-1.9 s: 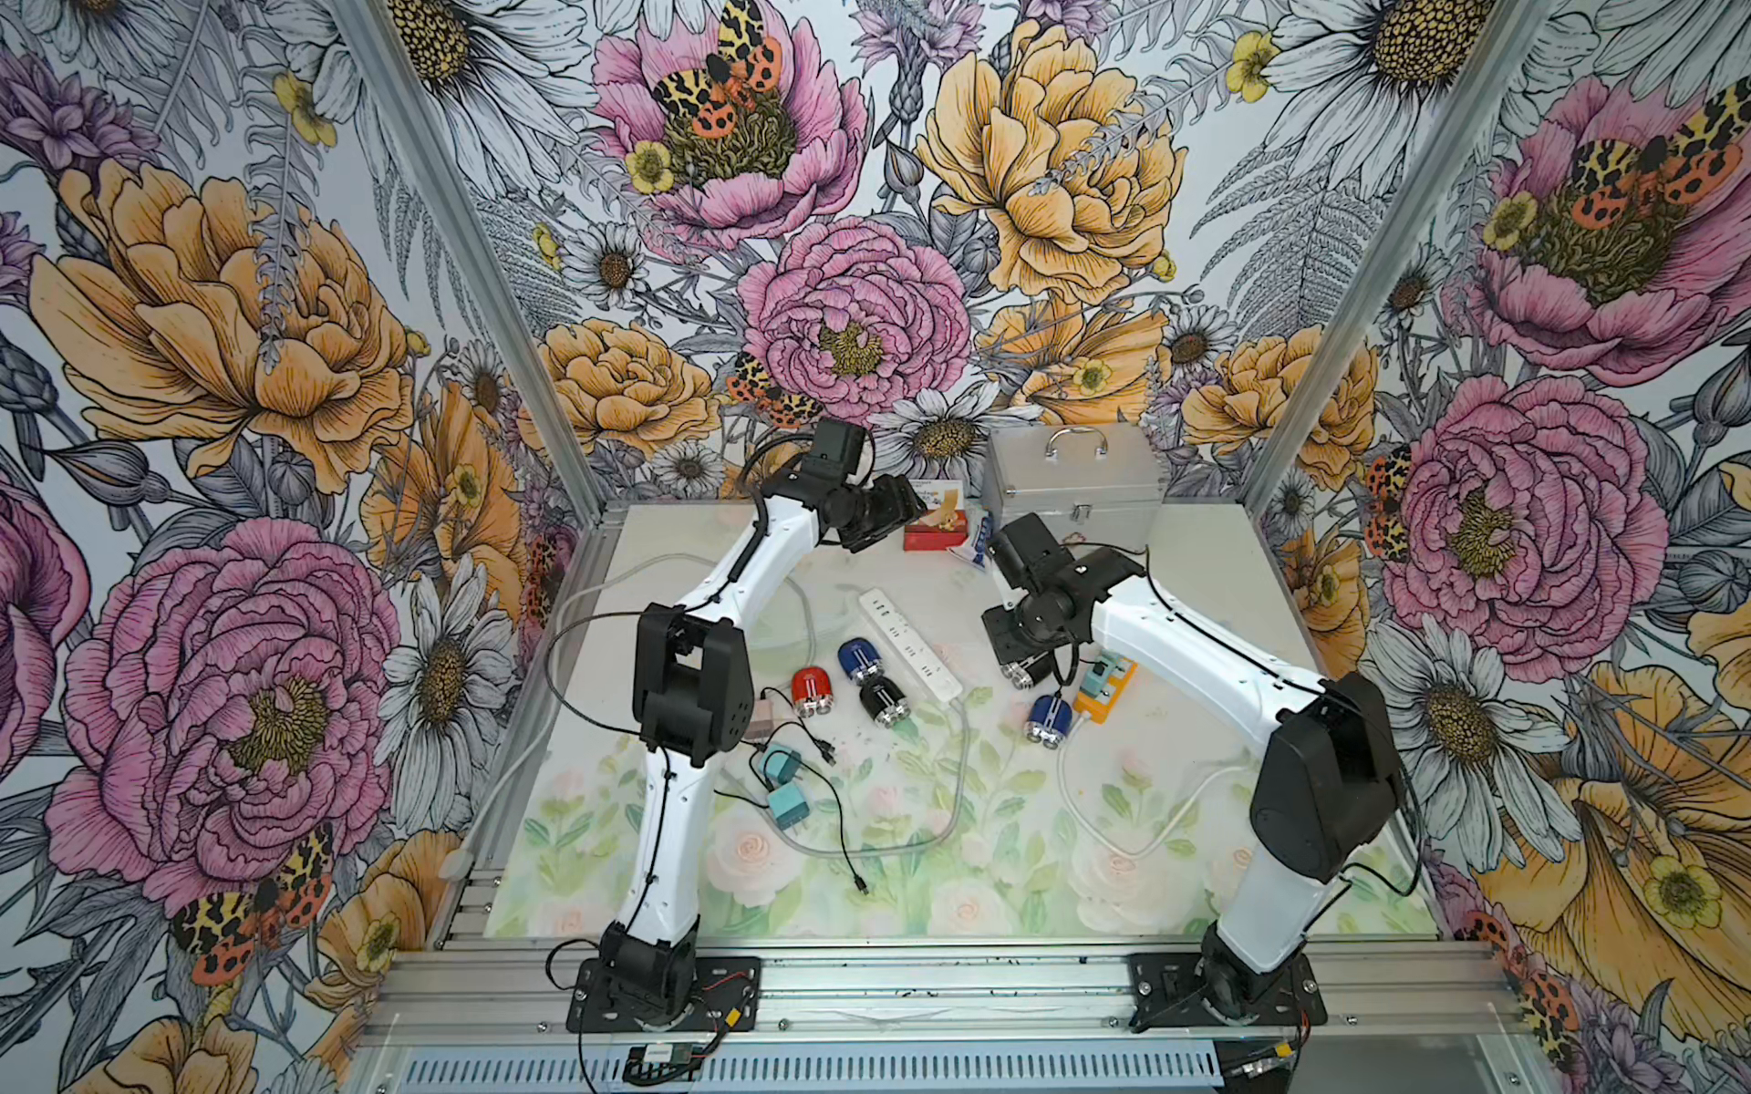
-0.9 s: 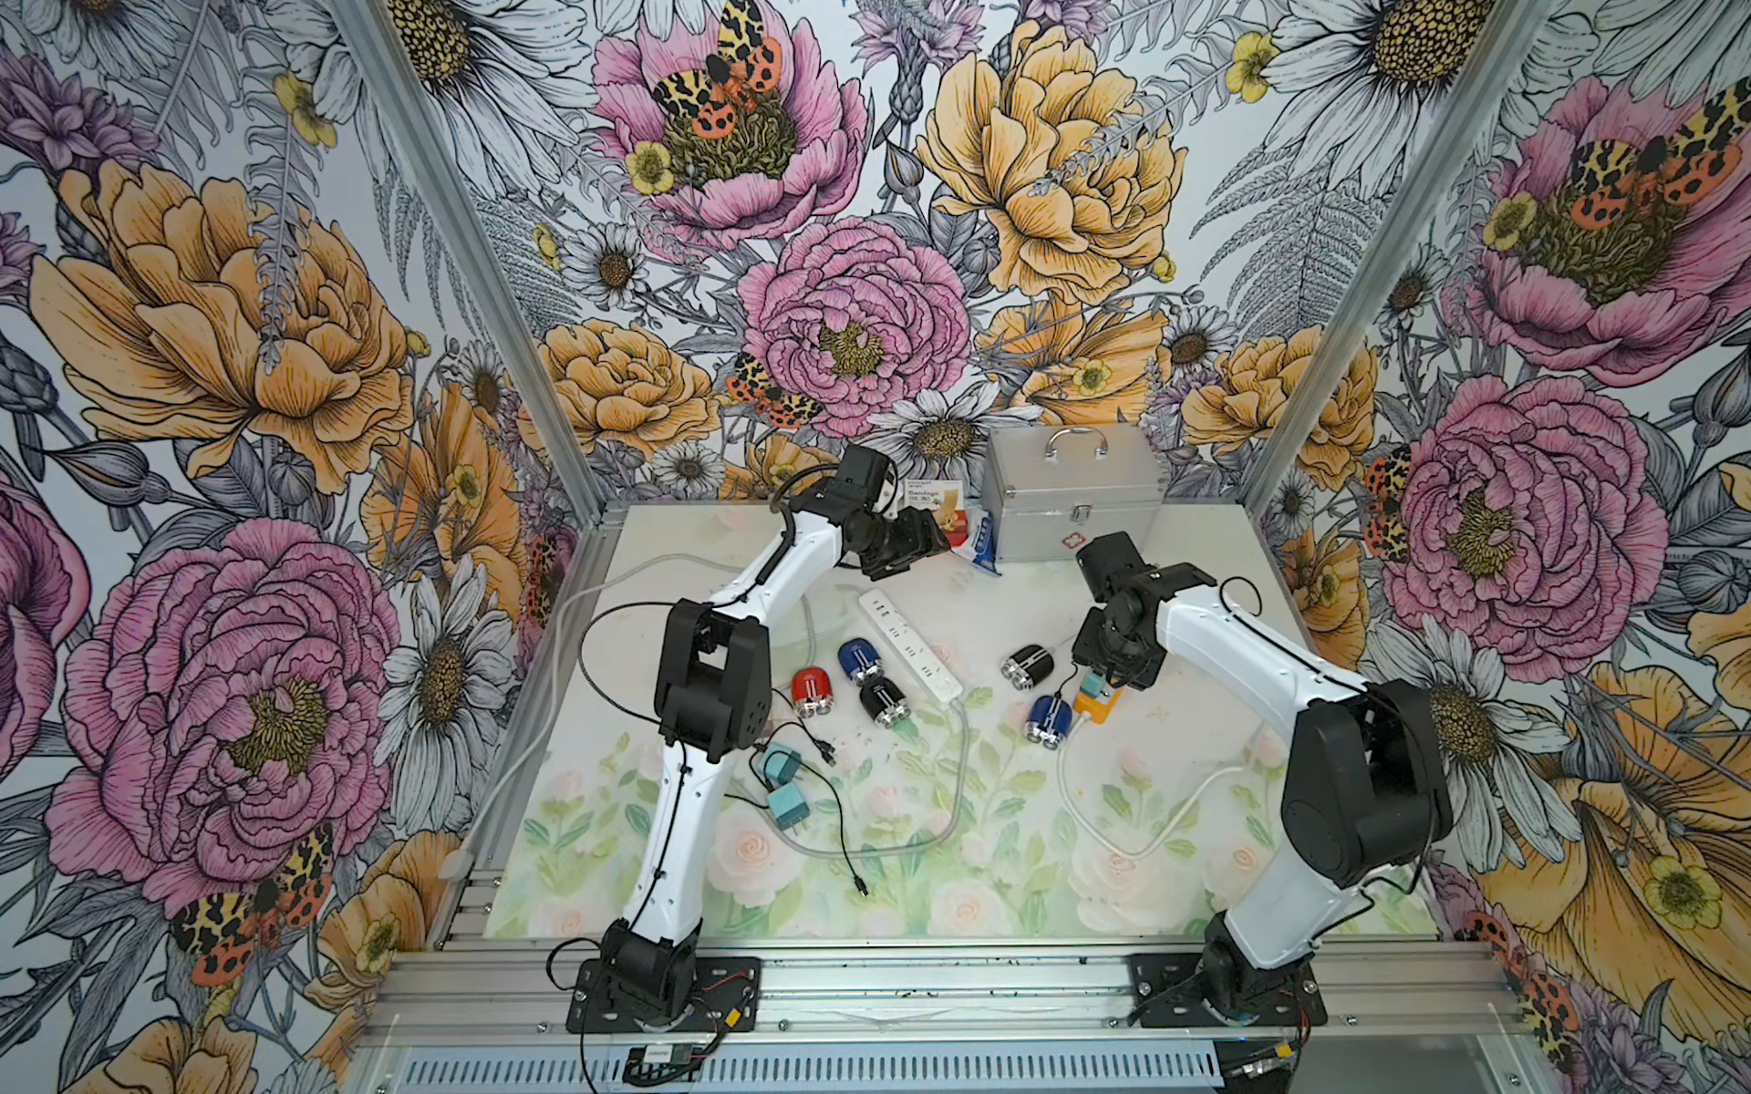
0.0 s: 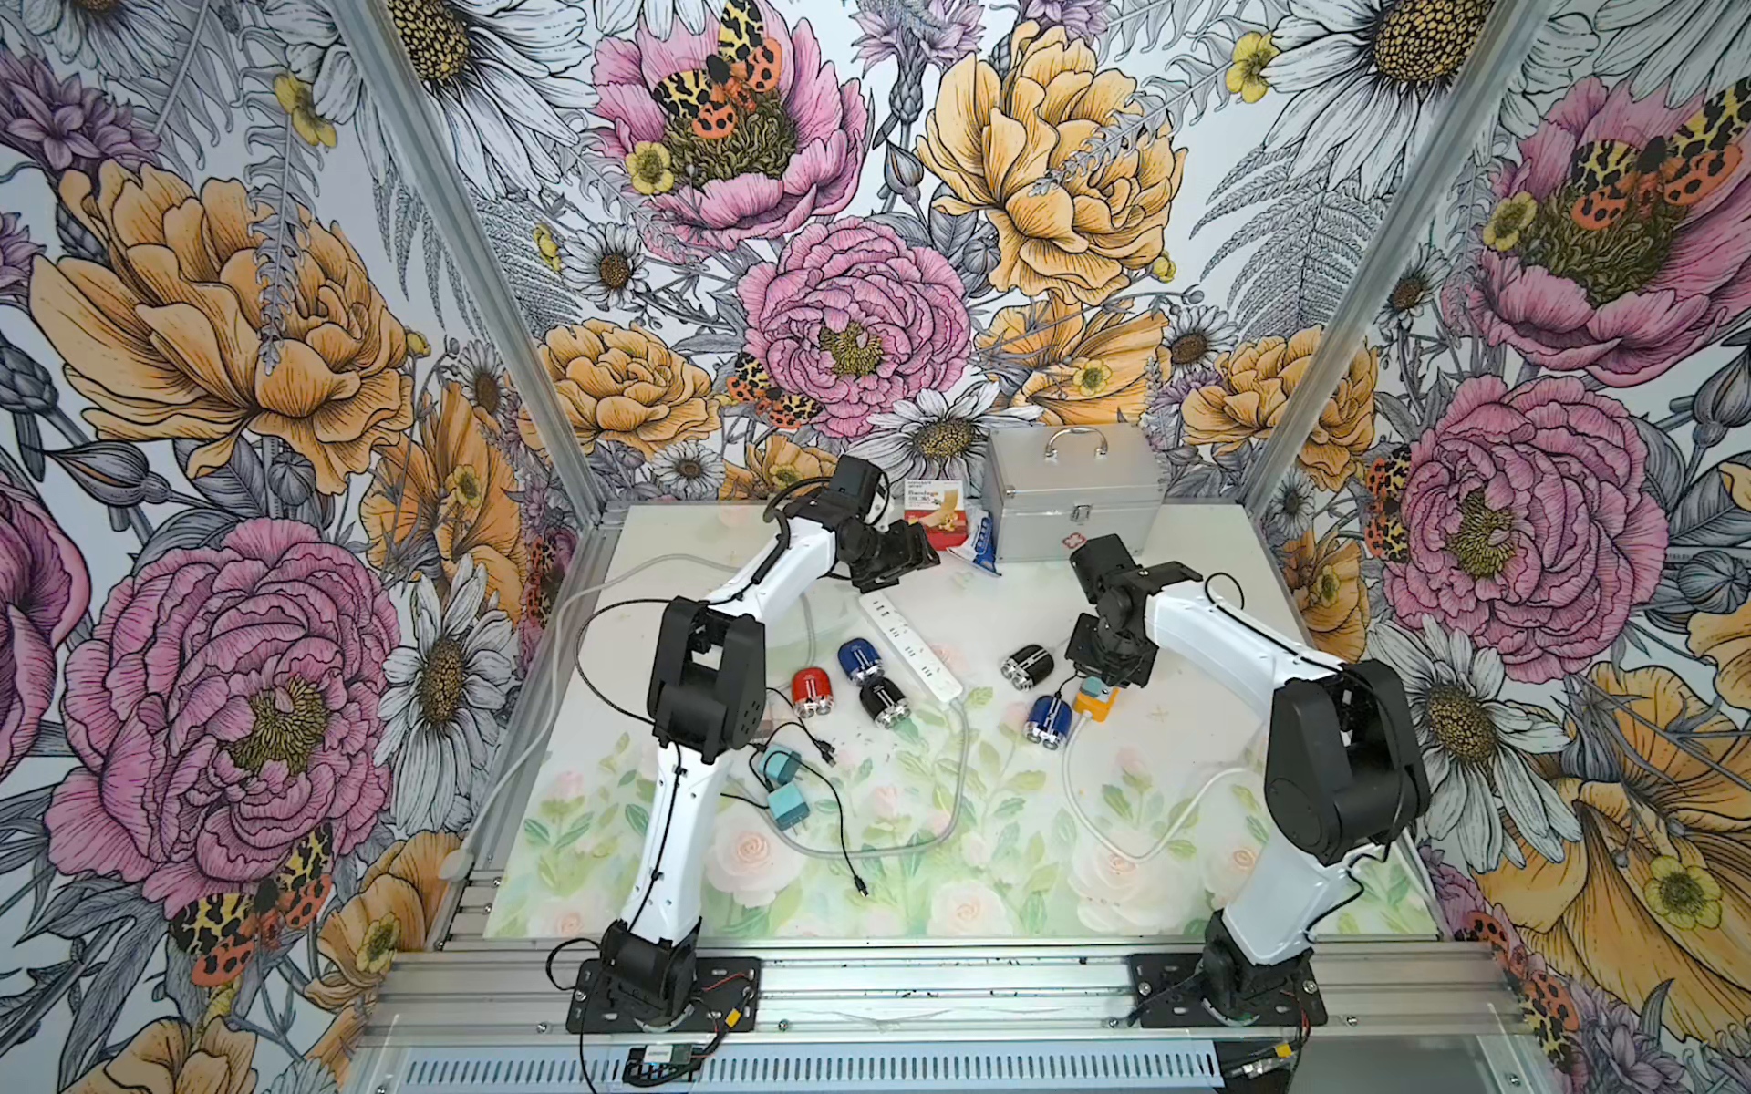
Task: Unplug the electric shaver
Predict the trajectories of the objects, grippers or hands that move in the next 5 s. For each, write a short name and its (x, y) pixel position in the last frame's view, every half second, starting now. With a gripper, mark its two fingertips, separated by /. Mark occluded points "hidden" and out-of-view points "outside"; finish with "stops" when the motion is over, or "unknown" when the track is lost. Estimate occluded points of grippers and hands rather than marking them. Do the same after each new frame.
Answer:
blue electric shaver: (1051, 719) (1022, 732) (1006, 745) (1001, 749) stops
orange power strip: (1105, 673) (1046, 671) (1013, 676) stops
teal charger plug with black cable: (1092, 684) (1046, 690) (1020, 697) stops
black electric shaver: (1026, 665) (997, 665) (972, 666) stops
left gripper: (938, 555)/(922, 572) (945, 555)/(929, 572) (974, 577)/(963, 595) (984, 606)/(978, 627) (984, 620)/(978, 642) (985, 619)/(980, 641) (983, 617)/(977, 639) (980, 616)/(974, 638) (982, 620)/(976, 642) stops
right gripper: (1075, 670)/(1111, 689) (1029, 679)/(1065, 687) (1005, 686)/(1041, 692) stops

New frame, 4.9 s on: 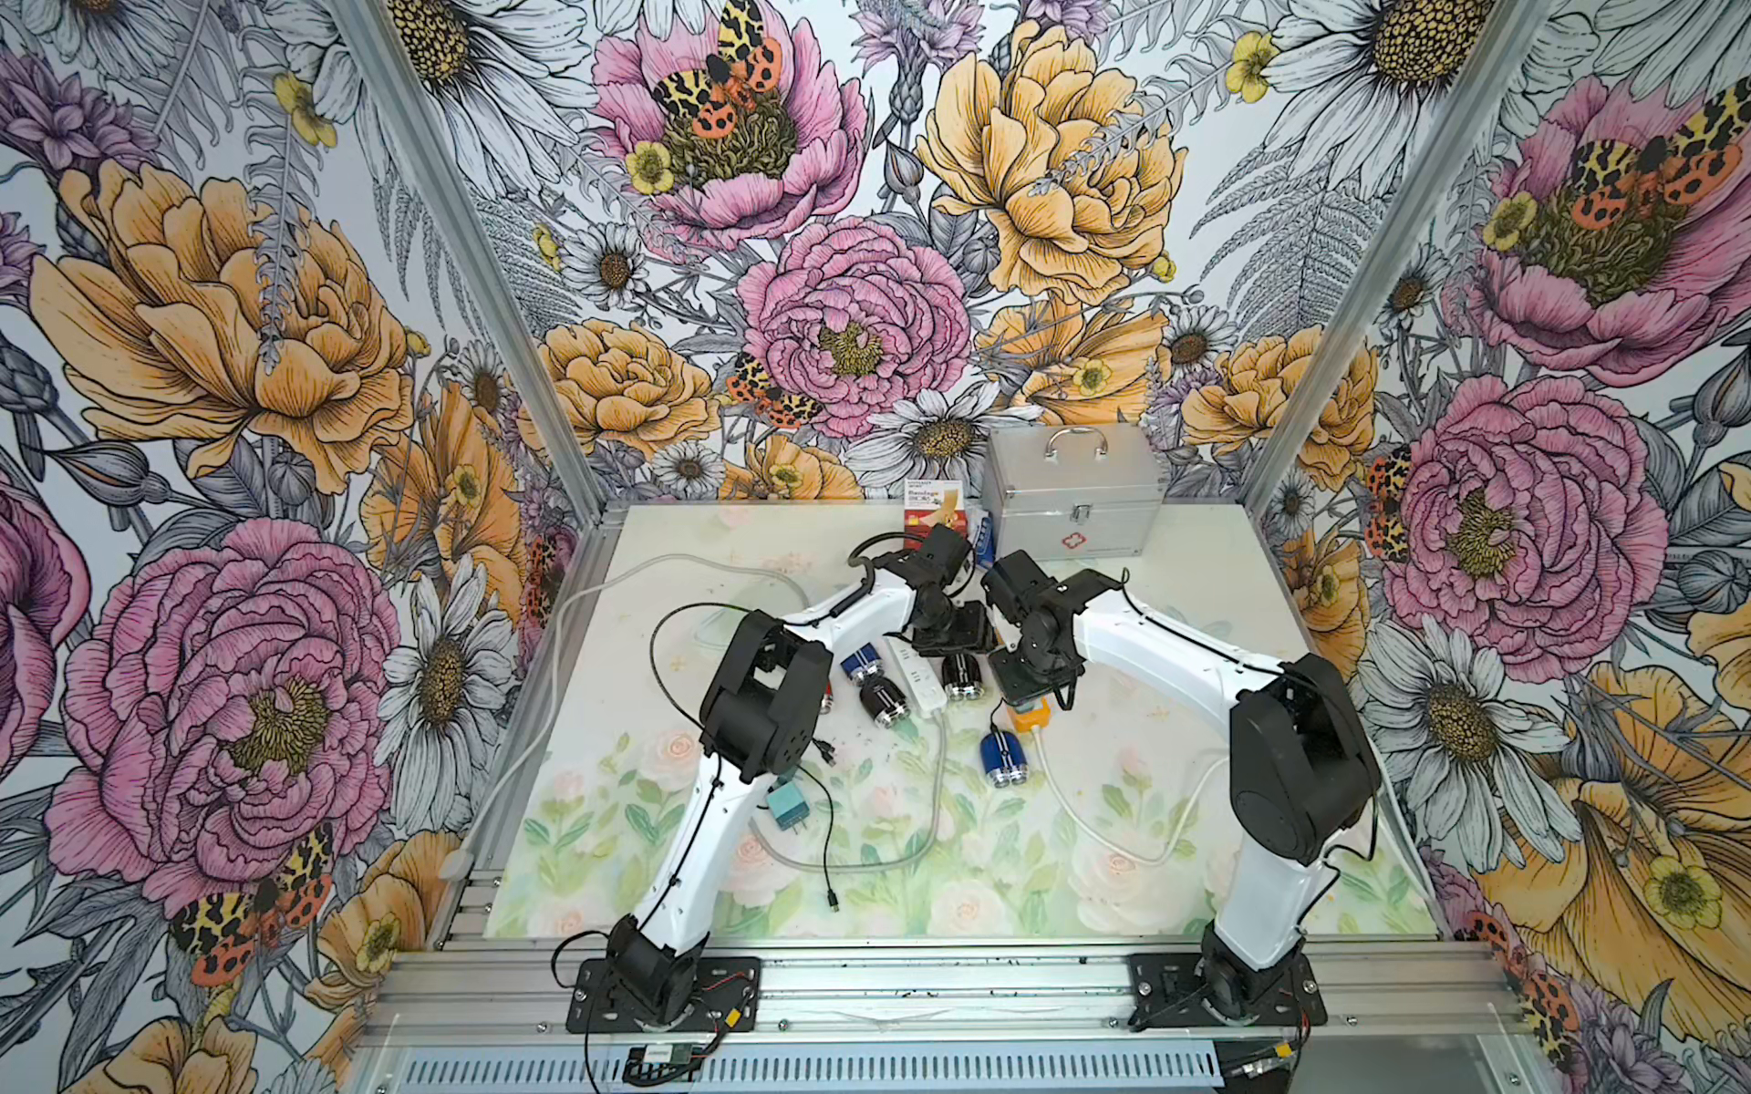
blue electric shaver: (1001, 758) (1003, 761) (1008, 770) (1013, 783) (1012, 789) (1015, 791) (1015, 793) hidden hidden hidden (988, 796)
left gripper: (993, 626)/(988, 645) (995, 628)/(989, 649) (997, 628)/(991, 651) (992, 625)/(987, 650) (974, 625)/(968, 649) (952, 624)/(947, 650) (928, 618)/(925, 648) (918, 627)/(916, 657) (911, 635)/(908, 665) (910, 644)/(907, 673) (918, 676)/(902, 702)
right gripper: (1001, 695)/(1037, 697) (1003, 700)/(1039, 703) (1010, 709)/(1043, 714) (1007, 727)/(1036, 737) (983, 743)/(1011, 757) (973, 751)/(1001, 768) (980, 758)/(1010, 774) (983, 779)/(1014, 800) (983, 796)/(1016, 821) (976, 799)/(1009, 823) (972, 799)/(1002, 824)

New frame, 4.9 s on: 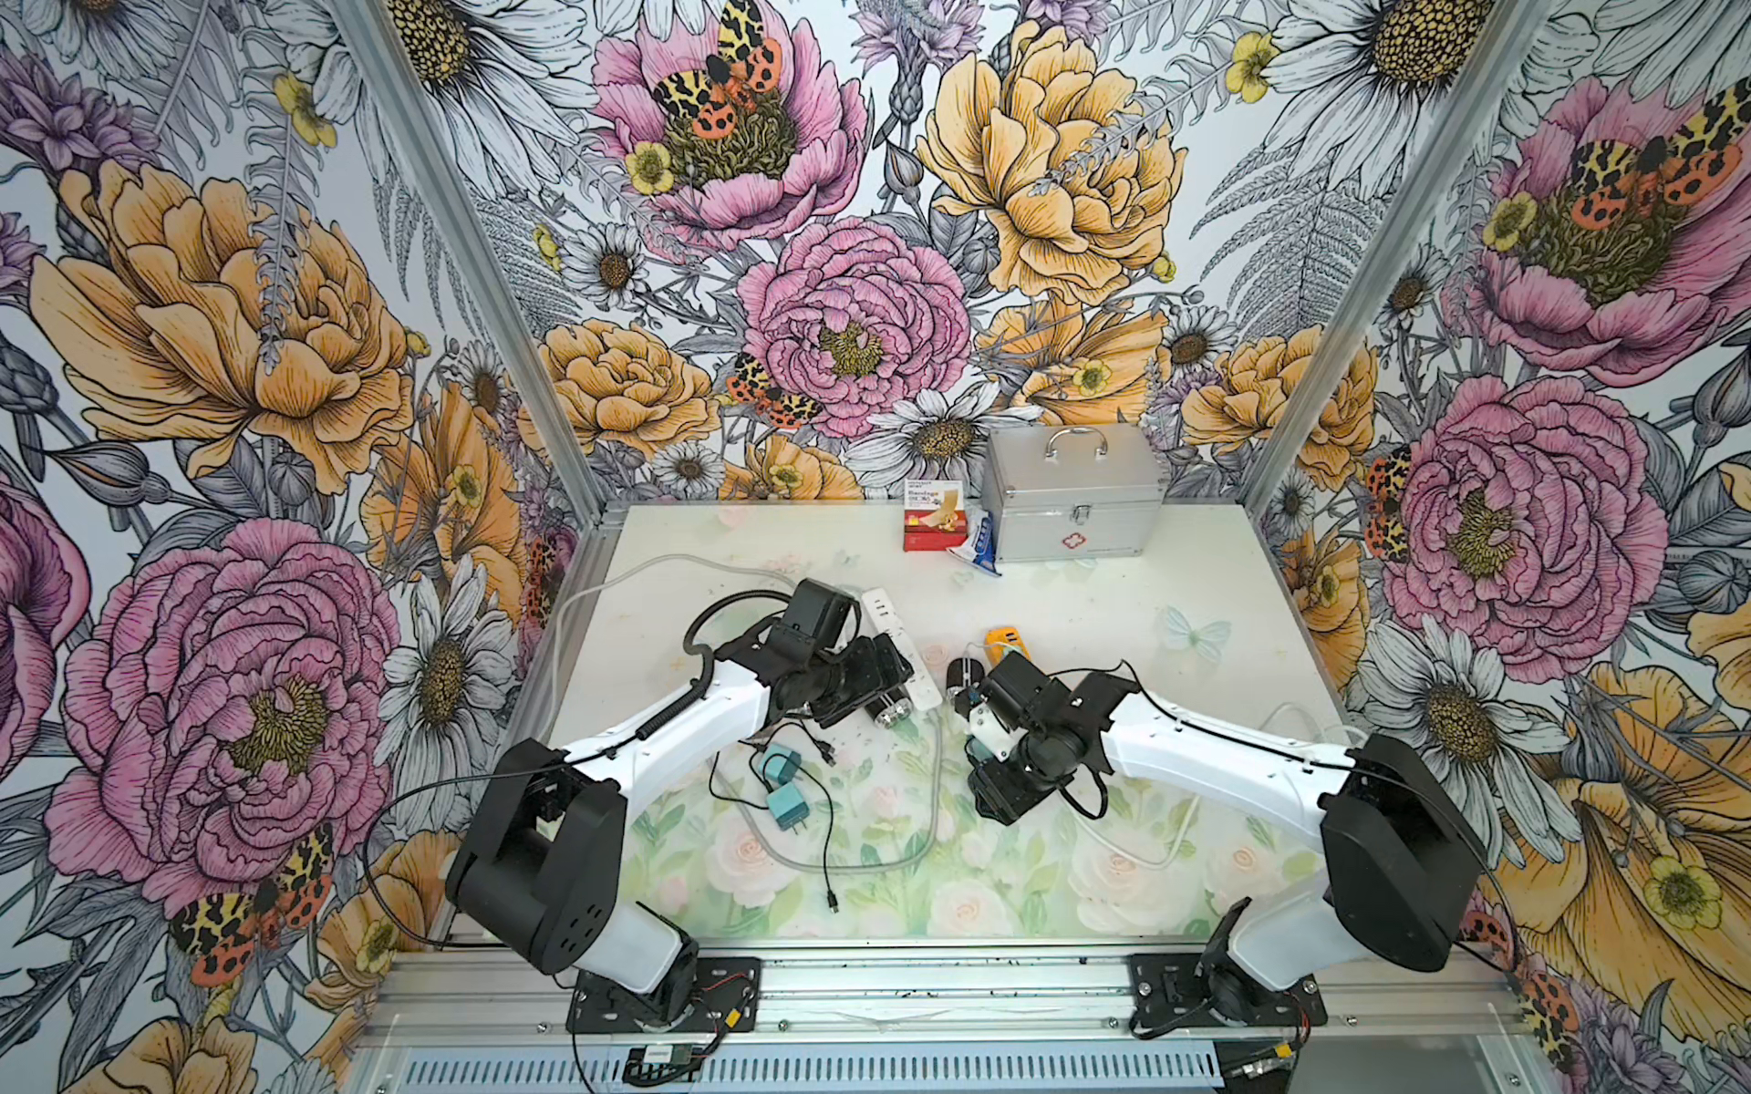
left gripper: (914, 670)/(900, 695) (936, 699)/(910, 733) (949, 717)/(925, 748) (963, 734)/(942, 761) (973, 741)/(954, 764) (983, 735)/(964, 755) (996, 734)/(978, 753) stops

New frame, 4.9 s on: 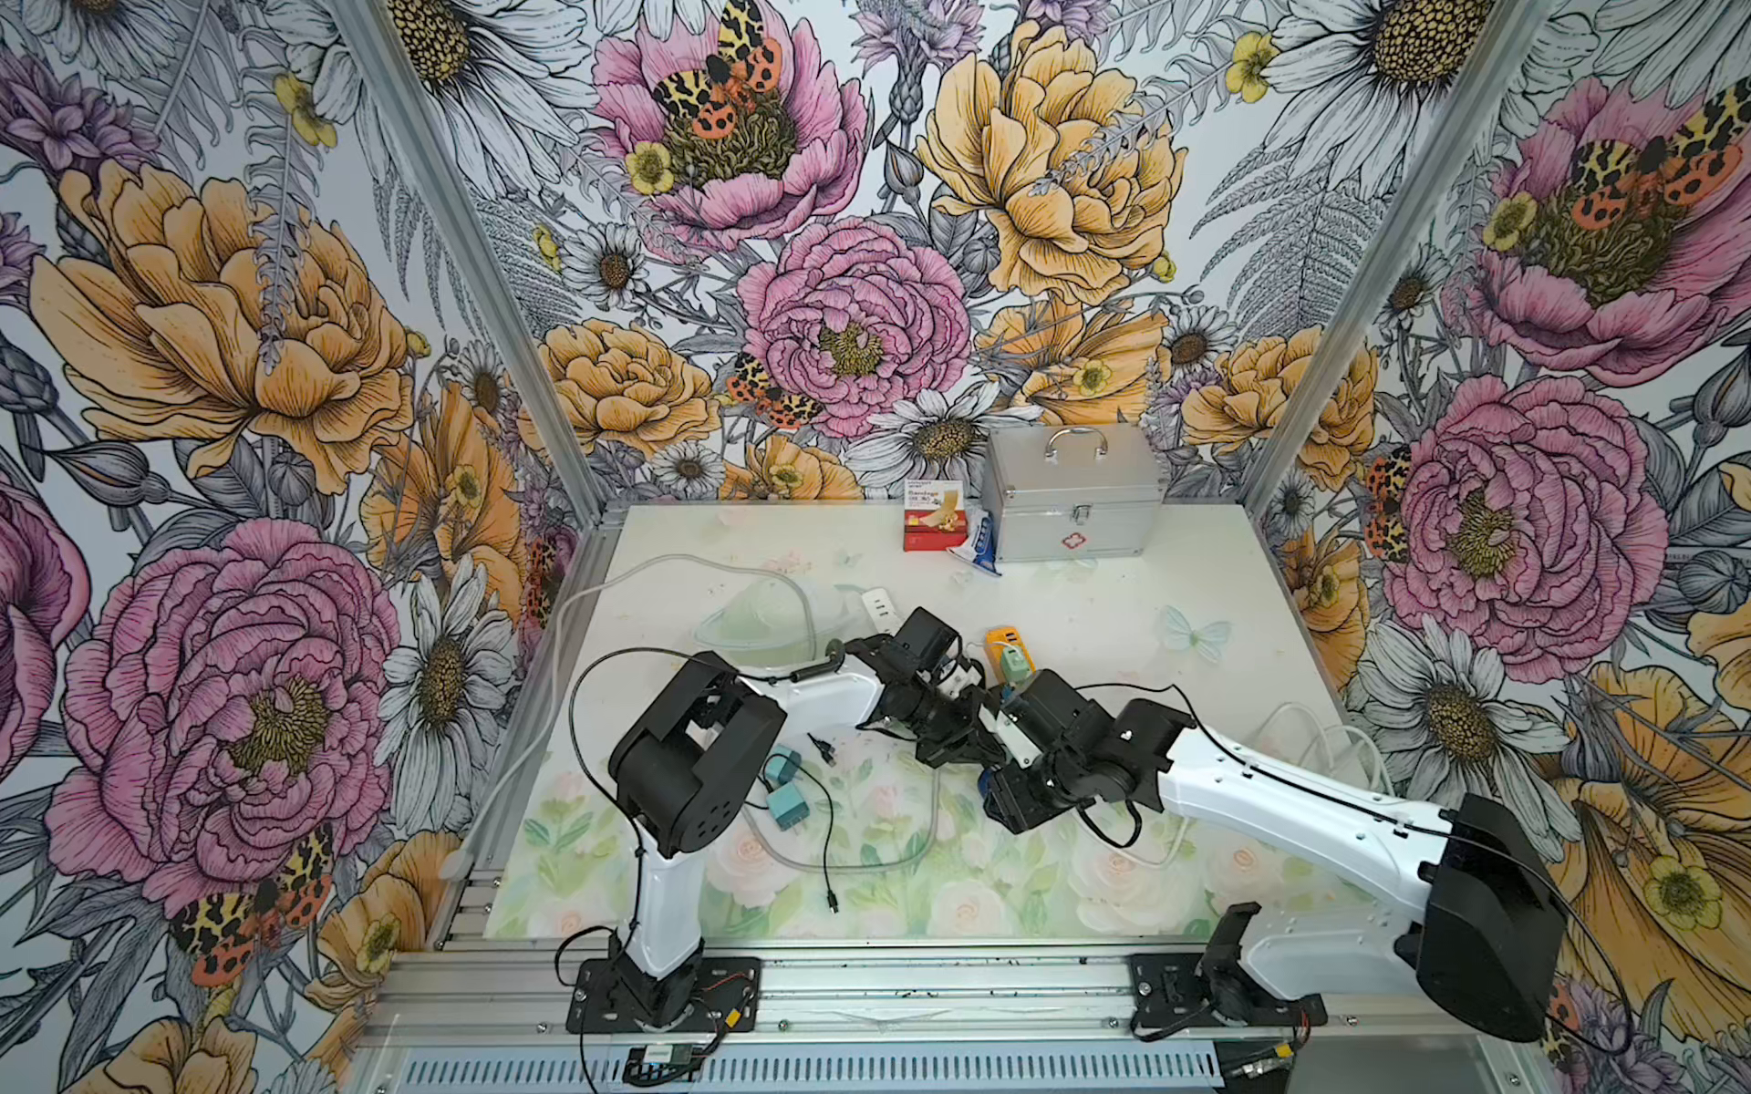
blue electric shaver: (999, 788) (985, 785) (990, 774) (985, 766) (984, 760) (983, 754) (984, 750) (993, 760) (998, 779) (1036, 764) (1044, 740)
left gripper: (1001, 741)/(985, 760) (993, 736)/(977, 755) (993, 728)/(977, 747) (988, 719)/(971, 738) (988, 709)/(971, 729) (988, 698)/(971, 719) (990, 689)/(973, 710) (998, 684)/(982, 702) stops
right gripper: (985, 801)/(1018, 831) (971, 796)/(1004, 826) (980, 796)/(1012, 826) (974, 790)/(1007, 820) (973, 786)/(1006, 815) (972, 781)/(1005, 809) (973, 777)/(1007, 801) (982, 783)/(1017, 792) (989, 804)/(1022, 796) (1024, 790)/(1059, 782) (1030, 765)/(1065, 760)

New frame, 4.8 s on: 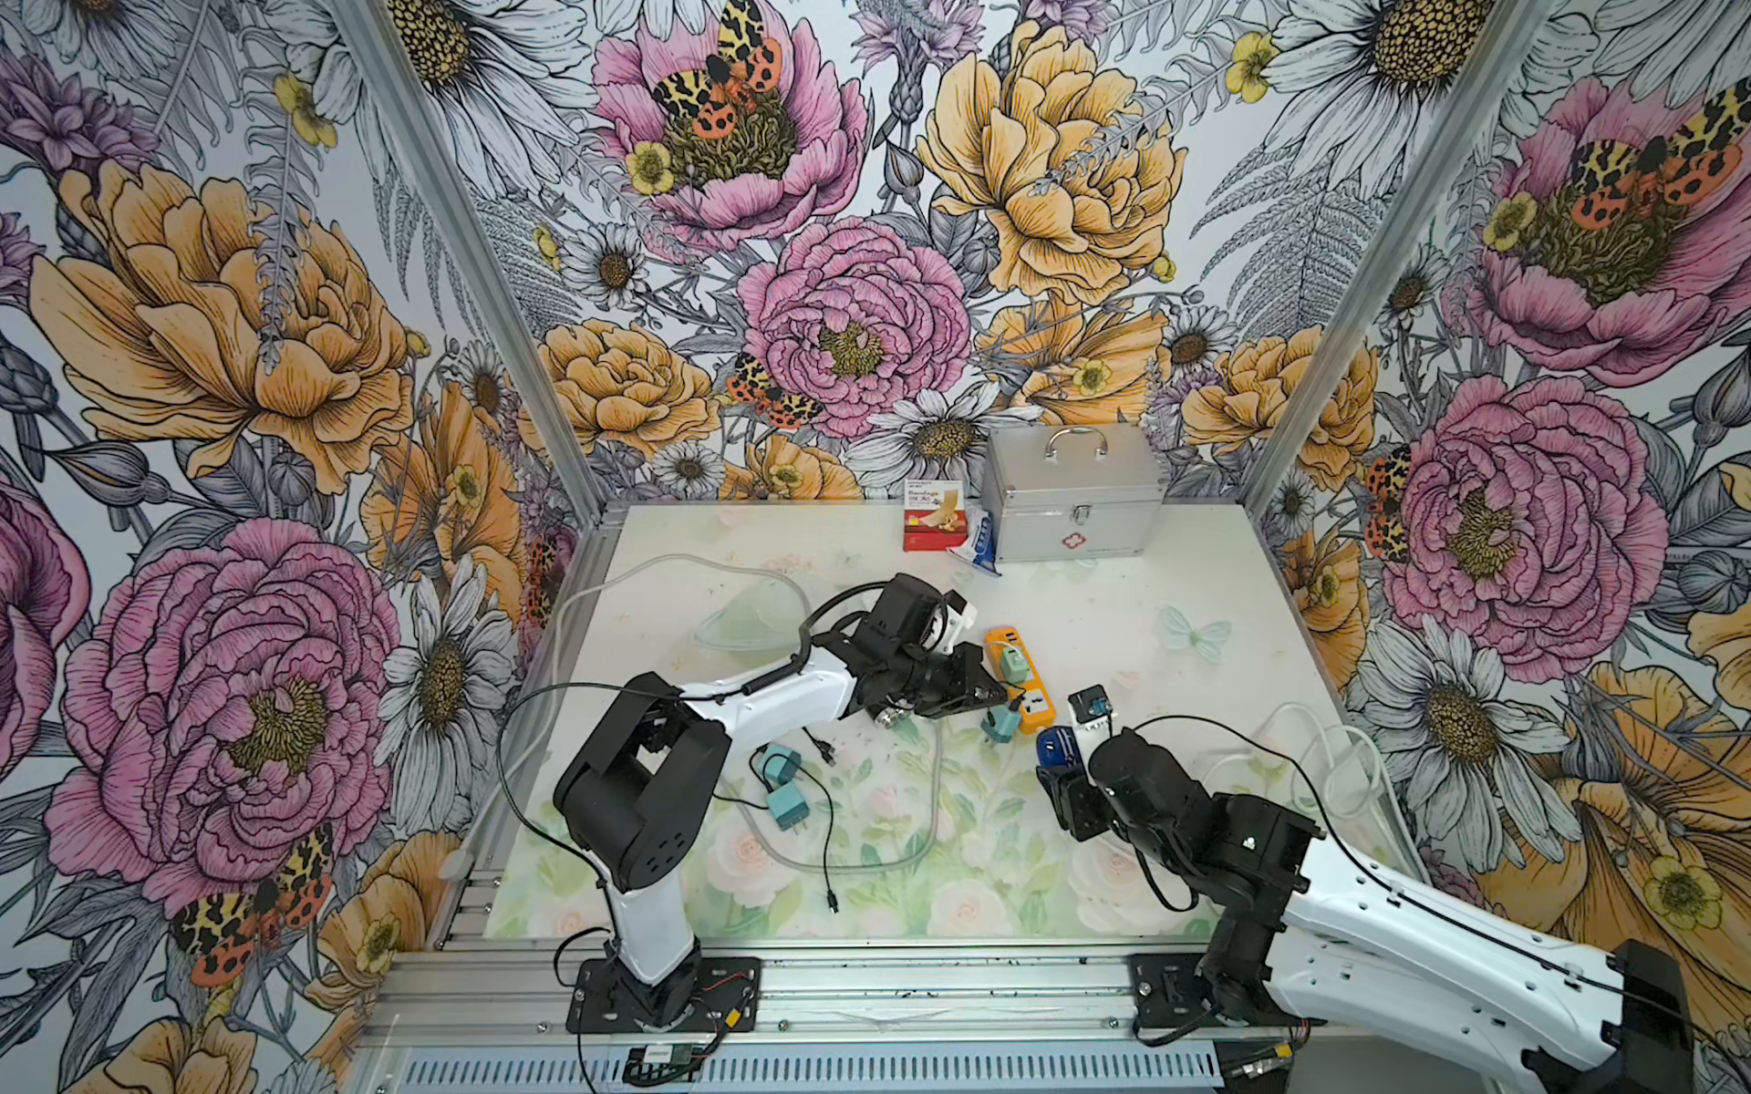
blue electric shaver: (1059, 755) (1023, 719) (1001, 697) hidden hidden hidden hidden (865, 730) (865, 730) (865, 730) hidden
left gripper: (1018, 689)/(1001, 708) (973, 652)/(960, 672) (892, 619)/(880, 640) (782, 600)/(768, 619) (779, 605)/(765, 624) (785, 610)/(771, 629) (818, 621)/(802, 643) (941, 666)/(923, 695) (1020, 721)/(996, 751) (1038, 742)/(1009, 769) (1033, 744)/(1003, 770)
right gripper: (1045, 782)/(1081, 774) (1008, 739)/(1041, 738) (938, 721)/(970, 732) (842, 738)/(872, 765) (834, 738)/(863, 766) (837, 728)/(865, 755) (835, 722)/(865, 749) (987, 687)/(999, 720) (1095, 676)/(1096, 710) (1124, 682)/(1121, 714) (1122, 684)/(1119, 717)

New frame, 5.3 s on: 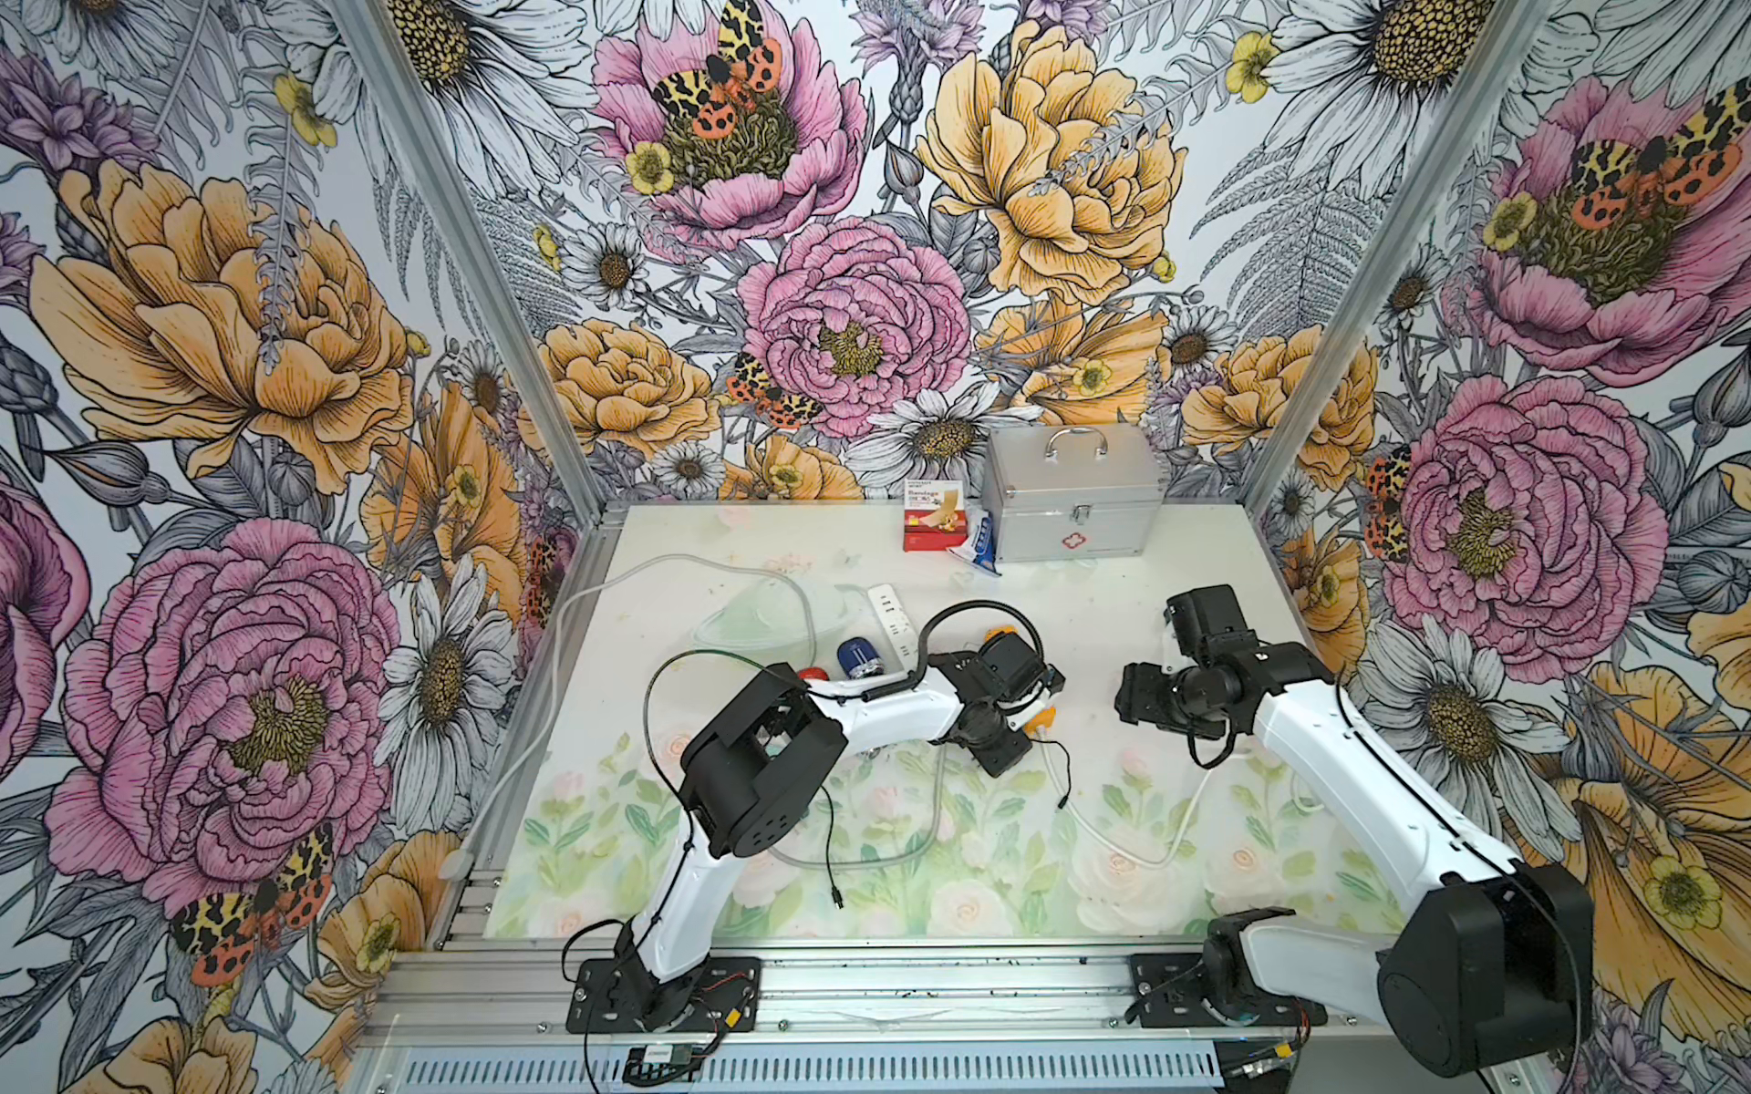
teal charger plug with black cable: hidden (949, 637) hidden hidden (750, 681) (752, 681) (752, 681) (752, 681) hidden hidden hidden
left gripper: (1029, 749)/(999, 774) (958, 725)/(930, 763) (807, 700)/(791, 731) (764, 680)/(749, 705) (770, 666)/(746, 693) (779, 670)/(753, 695) (798, 646)/(772, 670) (858, 552)/(838, 574) (910, 561)/(885, 587) (961, 570)/(932, 599) (977, 580)/(947, 607)
right gripper: (1122, 684)/(1119, 717) (1094, 667)/(1092, 700) (1037, 649)/(1039, 680) (1015, 634)/(1017, 664) (1002, 606)/(1002, 636) (1003, 589)/(1003, 619) (1005, 601)/(1006, 631) (1016, 634)/(1021, 664) (1004, 643)/(1012, 673) (993, 652)/(1003, 682) (990, 656)/(1001, 686)

